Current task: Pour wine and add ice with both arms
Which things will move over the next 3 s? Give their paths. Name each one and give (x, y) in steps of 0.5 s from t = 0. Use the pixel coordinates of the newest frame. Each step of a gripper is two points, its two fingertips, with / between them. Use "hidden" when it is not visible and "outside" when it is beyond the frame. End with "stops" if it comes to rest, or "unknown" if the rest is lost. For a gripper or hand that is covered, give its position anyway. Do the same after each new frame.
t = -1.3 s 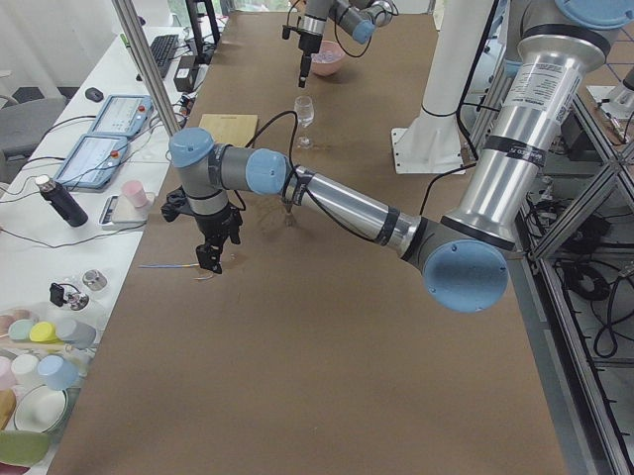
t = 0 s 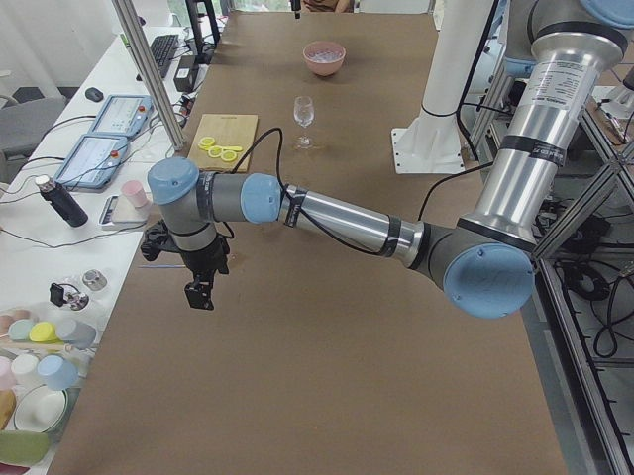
robot's left gripper: (210, 306)/(225, 274) (223, 337)/(237, 302) (233, 361)/(246, 324) (246, 380)/(258, 342) (247, 379)/(260, 341) (249, 370)/(260, 332) (250, 366)/(259, 328)
robot's right gripper: (298, 20)/(294, 12) (307, 12)/(305, 4) (308, 6)/outside (310, 2)/outside stops

